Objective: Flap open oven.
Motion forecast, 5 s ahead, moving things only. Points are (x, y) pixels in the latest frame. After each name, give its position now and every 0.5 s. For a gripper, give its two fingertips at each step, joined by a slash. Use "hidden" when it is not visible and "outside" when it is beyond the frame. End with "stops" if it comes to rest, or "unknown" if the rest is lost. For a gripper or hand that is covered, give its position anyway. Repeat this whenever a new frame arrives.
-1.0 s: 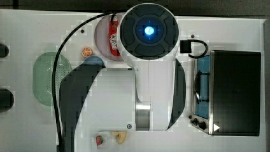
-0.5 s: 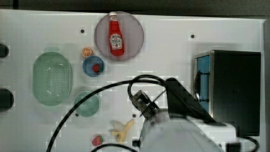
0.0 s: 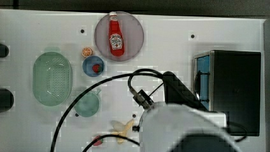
blue oven door: (202, 87) (202, 87) (202, 87) (202, 87) (202, 87) (202, 87) (202, 87) (200, 87) (195, 86) (189, 86) (181, 85)
gripper: (160, 116)/(149, 104) (162, 110)/(155, 103) (183, 97)/(175, 93) (197, 95)/(190, 92) (206, 94)/(199, 92) (210, 93)/(203, 91) (207, 92)/(201, 91) (207, 92)/(201, 91) (199, 89)/(192, 88) (182, 84)/(176, 84) (165, 88)/(160, 88)

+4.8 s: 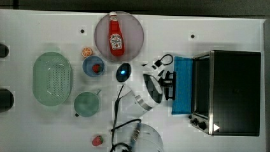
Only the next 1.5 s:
gripper: (169, 85)/(164, 85) (163, 90)/(159, 91) (164, 87)/(159, 88) (157, 77)/(152, 75)

